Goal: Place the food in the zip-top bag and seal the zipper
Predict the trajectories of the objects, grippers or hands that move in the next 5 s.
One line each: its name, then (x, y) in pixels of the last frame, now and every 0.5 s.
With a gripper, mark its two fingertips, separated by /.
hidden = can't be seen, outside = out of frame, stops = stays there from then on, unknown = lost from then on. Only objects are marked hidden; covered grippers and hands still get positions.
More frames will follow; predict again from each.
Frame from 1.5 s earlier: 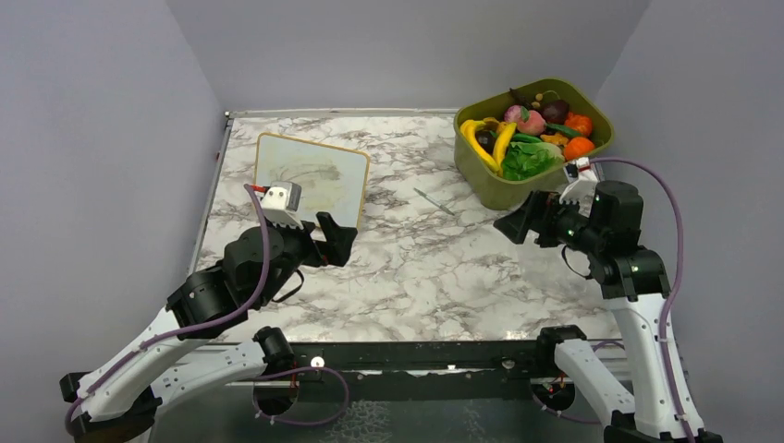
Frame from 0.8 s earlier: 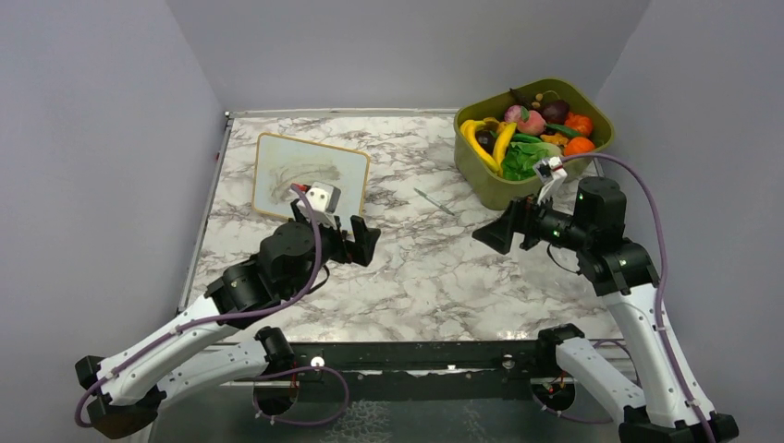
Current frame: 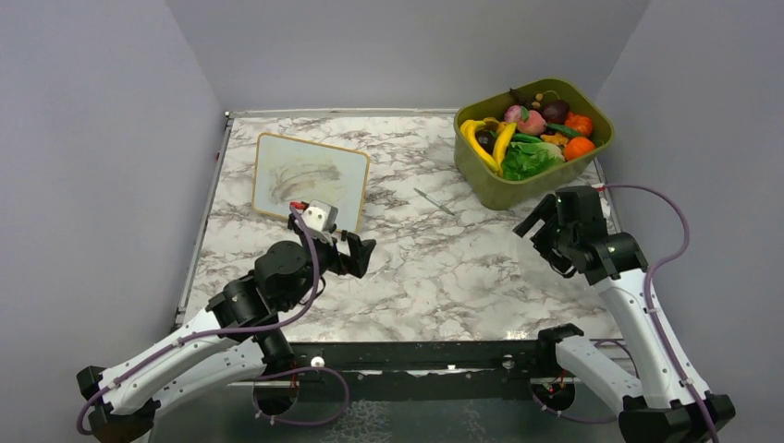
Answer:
clear zip-top bag with blue zipper: (546, 257) (546, 257) (546, 257) (533, 245) (498, 226) (448, 247) (442, 244) (439, 247) (437, 244) (433, 237) (424, 216)
robot's left gripper: (338, 225)/(375, 240) (337, 226)/(373, 243) (339, 228)/(374, 247) (343, 232)/(376, 255) (376, 246)/(396, 279) (406, 234)/(414, 276) (412, 229)/(415, 273) (420, 246)/(418, 268) (413, 253)/(413, 253) (399, 245)/(399, 245) (373, 212)/(373, 212)
robot's right gripper: (517, 229)/(543, 253) (531, 248)/(549, 271) (542, 263)/(543, 265) (541, 247)/(542, 248) (508, 243)/(509, 243) (483, 262)/(483, 261) (471, 251)/(472, 251) (467, 251)/(467, 251) (471, 254)/(476, 248) (485, 239)/(502, 233) (480, 247)/(490, 245)

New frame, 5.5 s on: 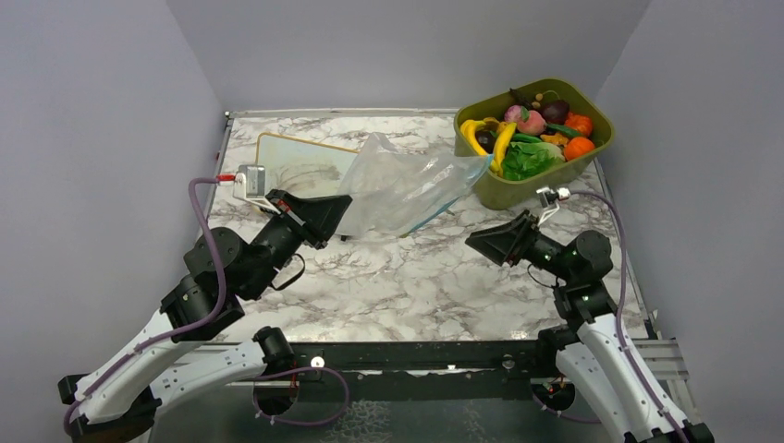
clear zip-top bag with blue zipper: (407, 188) (419, 195) (431, 201) (438, 204) (436, 198) (464, 203) (440, 215) (436, 217) (427, 221) (415, 226) (403, 231)
robot's left gripper: (351, 196)/(351, 196) (360, 201)/(360, 201) (369, 204)/(369, 204) (372, 208)/(372, 208) (340, 205)/(365, 207) (351, 211)/(380, 222) (404, 215)/(428, 232) (419, 213)/(442, 230) (424, 219)/(429, 223) (400, 221)/(400, 221) (365, 220)/(365, 220)
robot's right gripper: (468, 238)/(471, 233) (464, 225)/(468, 216) (462, 219)/(466, 204) (463, 225)/(463, 217) (466, 207)/(467, 207) (469, 212)/(470, 213) (442, 223)/(443, 223) (433, 226)/(434, 227) (431, 226)/(432, 226) (426, 236)/(427, 236) (413, 249)/(414, 249)

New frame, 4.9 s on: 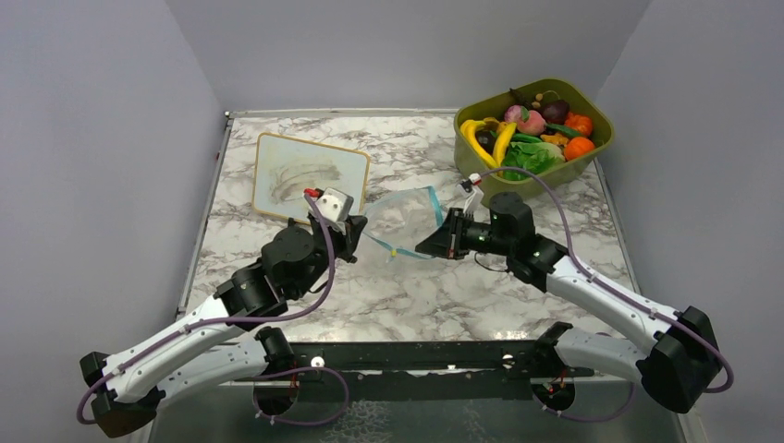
clear zip-top bag with blue zipper: (404, 230) (399, 236) (394, 241) (391, 246) (390, 248) (390, 248) (390, 248) (390, 248) (390, 246) stops
green lettuce head: (532, 160) (532, 160) (532, 160) (532, 160) (532, 160) (532, 160) (532, 160) (532, 160) (521, 158) (506, 161) (476, 211)
robot's left gripper: (365, 217)/(365, 217) (367, 237)/(367, 237) (369, 238)/(369, 238) (365, 241)/(365, 241) (366, 245)/(366, 245) (369, 248)/(369, 248) (369, 248)/(369, 248) (369, 248)/(369, 248) (368, 247)/(368, 248) (374, 248)/(374, 248) (379, 247)/(379, 247)
robot's right gripper: (416, 248)/(417, 248) (408, 242)/(419, 243) (425, 194)/(450, 190) (462, 163)/(495, 161) (517, 146)/(547, 146) (516, 150)/(545, 146) (525, 156)/(545, 154) (538, 153)/(540, 152) (542, 137)/(544, 137) (526, 149)/(528, 149) (488, 197)/(490, 196)

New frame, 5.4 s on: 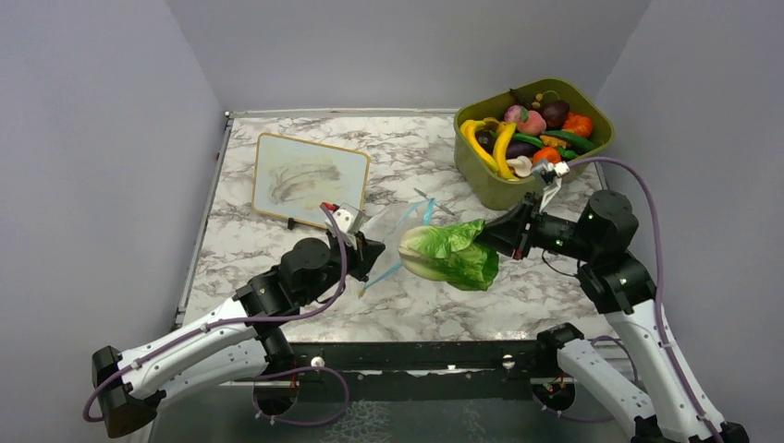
clear zip-top bag with blue zipper: (394, 239) (397, 241) (399, 244) (400, 247) (403, 250) (404, 251) (403, 253) (402, 250) (406, 250) (412, 250) (420, 248)
robot's left gripper: (384, 244)/(384, 244) (388, 243)/(388, 243) (394, 247)/(394, 247) (397, 247)/(397, 247) (404, 247)/(404, 247) (405, 245)/(405, 245) (407, 243)/(407, 243) (412, 243)/(412, 243) (419, 244)/(420, 244) (423, 244)/(423, 244) (433, 237)/(433, 237)
robot's right gripper: (471, 233)/(471, 232) (460, 243)/(460, 242) (462, 236)/(463, 236) (466, 236)/(467, 236) (464, 234)/(464, 234) (459, 239)/(459, 240) (455, 244)/(455, 245) (459, 239)/(459, 240) (453, 242)/(453, 242) (453, 242)/(453, 243) (449, 235)/(449, 236)

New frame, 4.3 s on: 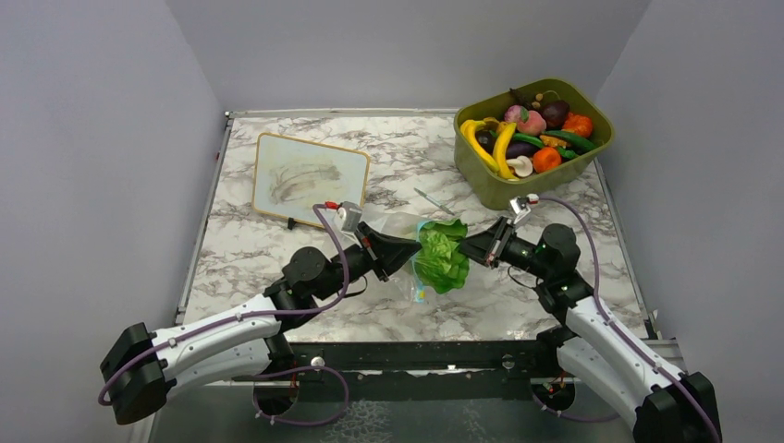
clear zip-top bag with blue zipper: (408, 251) (417, 249) (425, 247) (429, 247) (431, 248) (435, 255) (439, 266) (437, 266) (433, 262) (421, 258) (410, 254)
green lettuce head: (440, 255) (438, 249) (435, 243) (433, 242) (427, 246) (424, 259) (424, 277) (422, 279) (419, 278) (405, 275) (390, 272)
robot's left gripper: (421, 243)/(421, 243) (424, 243)/(425, 243) (438, 238)/(438, 238) (438, 237)/(438, 237) (442, 240)/(442, 240) (427, 243)/(427, 243) (424, 243)/(424, 243) (423, 244)/(423, 244) (422, 245)/(422, 245) (398, 206)/(398, 206) (390, 229)/(407, 239)
robot's right gripper: (452, 243)/(452, 244) (457, 236)/(457, 237) (447, 232)/(448, 233) (446, 228)/(447, 228) (435, 234)/(436, 234) (445, 216)/(455, 217) (482, 229)/(494, 238) (481, 262)/(490, 269) (469, 254)/(471, 255) (468, 211)/(469, 212) (443, 240)/(444, 240)

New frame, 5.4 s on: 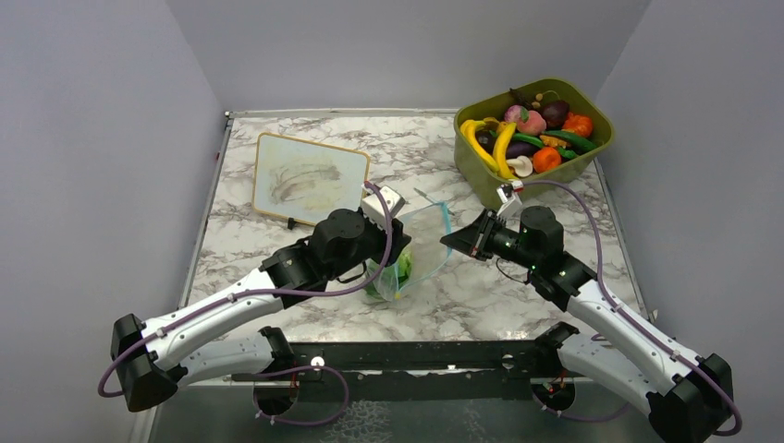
clear zip-top bag with blue zipper: (409, 252) (409, 251) (409, 253) (410, 257) (411, 260) (412, 262) stops
yellow banana: (502, 149) (502, 149) (502, 149) (502, 149) (502, 149) (502, 150) (502, 152) (502, 153) (510, 152) (518, 150) (530, 142)
robot's left gripper: (399, 228)/(410, 236) (398, 222)/(398, 222) (399, 225)/(399, 225) (406, 232)/(406, 232) stops
robot's right gripper: (443, 238)/(443, 239) (447, 243)/(448, 243) (453, 241)/(462, 242) (460, 188)/(485, 187) (477, 134)/(499, 133) (509, 127)/(526, 131) (505, 121)/(519, 126) (503, 125)/(515, 130) (505, 129)/(512, 131) (517, 119)/(524, 121) (540, 106)/(548, 108)

